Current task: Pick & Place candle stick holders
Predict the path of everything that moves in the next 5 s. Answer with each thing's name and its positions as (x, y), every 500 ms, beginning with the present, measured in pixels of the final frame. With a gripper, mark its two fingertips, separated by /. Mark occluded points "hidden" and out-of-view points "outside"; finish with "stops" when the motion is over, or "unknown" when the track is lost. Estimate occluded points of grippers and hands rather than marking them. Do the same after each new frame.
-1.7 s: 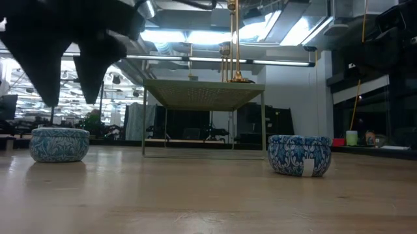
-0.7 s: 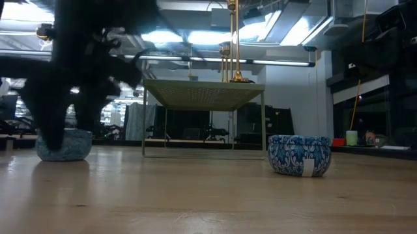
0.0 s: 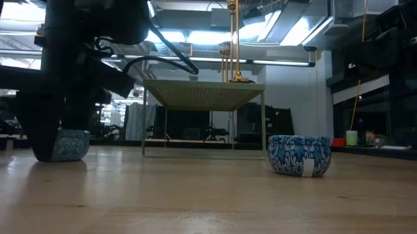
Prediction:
light blue patterned ceramic holder: (61, 145) (86, 93) (118, 54) (156, 42) (176, 60) (177, 82) (180, 84) (181, 86) stops
robot's left gripper: (71, 149)/(45, 159) (93, 99)/(80, 92) (117, 72)/(118, 60) (159, 53)/(167, 43) (173, 69)/(183, 63) (170, 89)/(181, 85) (176, 88)/(188, 84) (176, 84)/(188, 79) (172, 66)/(185, 60) (165, 65)/(177, 58) (165, 62)/(175, 52)

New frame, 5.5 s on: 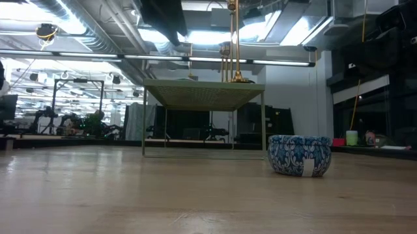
dark blue patterned ceramic holder: (300, 155) (300, 155) (300, 155) (300, 155) (300, 155) (300, 155) (300, 155) (298, 155) (278, 154) (240, 152) (230, 151)
robot's left gripper: (178, 45)/(184, 37) (182, 45)/(184, 30) (190, 33)/(195, 1) (176, 19)/outside (174, 20)/outside (175, 22)/outside (153, 27)/outside (149, 28)/outside (150, 28)/outside (150, 28)/outside (154, 31)/(158, 6)
robot's right gripper: (342, 49)/(341, 49) (342, 49)/(341, 49) (342, 49)/(341, 49) (337, 50)/(336, 50) (376, 22)/(374, 23) (355, 17)/(354, 18) (340, 74)/(339, 75) (356, 136)/(354, 137) (308, 150)/(307, 150) (217, 154)/(216, 154) (201, 67)/(200, 68)

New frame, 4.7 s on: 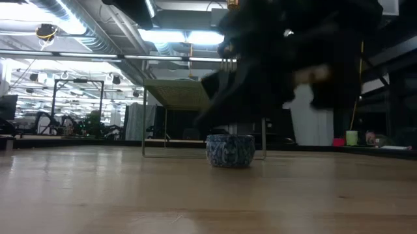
dark blue patterned ceramic holder: (230, 151) (230, 151) (230, 151) (230, 151) (230, 151) (228, 151) (216, 150) (197, 63) (185, 48) (180, 60) (180, 70)
robot's left gripper: (150, 28)/outside (163, 31)/(171, 7) (218, 57)/(233, 39) (231, 112)/(250, 112) (230, 141)/(249, 144) (223, 150)/(239, 156) (213, 149)/(228, 154) (203, 72)/(218, 60) (178, 44)/(189, 37) (176, 69)/(189, 62) (175, 73)/(189, 64)
robot's right gripper: (196, 126)/(195, 126) (230, 72)/(229, 73) (332, 27)/(329, 28) outside outside outside outside outside outside stops

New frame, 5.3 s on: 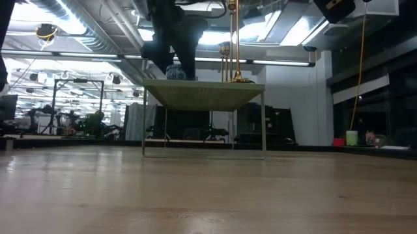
robot's left gripper: (175, 82)/(190, 77) (171, 85)/(187, 82) (171, 86)/(187, 83) (172, 84)/(188, 81) (171, 51)/(187, 45) (167, 22)/(176, 3) (164, 31)/(173, 9) (159, 60)/(164, 40) (160, 58)/(164, 37) stops
robot's right gripper: outside outside outside outside outside outside outside outside/(416, 40) outside outside outside

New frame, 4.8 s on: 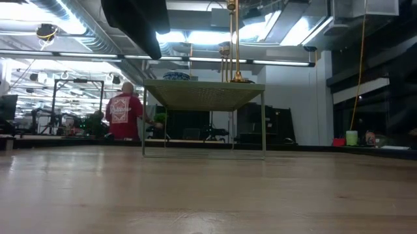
pink patterned ceramic holder: hidden hidden (392, 164) (321, 160) (249, 156) (177, 152) (177, 152) (175, 152) (175, 153) (169, 104) (162, 43)
robot's left gripper: (158, 58)/(164, 35) (160, 57)/(168, 36) (162, 58)/(170, 38) (169, 54)/(178, 31) (181, 54)/(192, 31) (184, 95)/(190, 81) (192, 99)/(203, 89) (190, 130)/(200, 128) (174, 159)/(175, 168) (167, 152)/(167, 157) (163, 61)/(166, 47)
robot's right gripper: outside outside outside (278, 177)/(276, 176) (195, 119)/(194, 119) (281, 90)/(280, 91) outside outside outside outside outside

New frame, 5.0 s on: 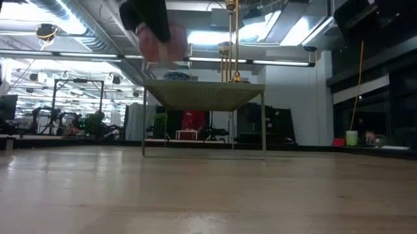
pink patterned ceramic holder: (162, 43) (160, 46) (169, 64) (173, 69) (174, 72) stops
robot's left gripper: (163, 61)/(166, 47) (156, 58)/(163, 52) (165, 70)/(178, 63) (167, 78)/(181, 73) (167, 77)/(181, 73) (157, 43)/(169, 34) (122, 8)/outside (116, 6)/outside (105, 14)/outside outside outside

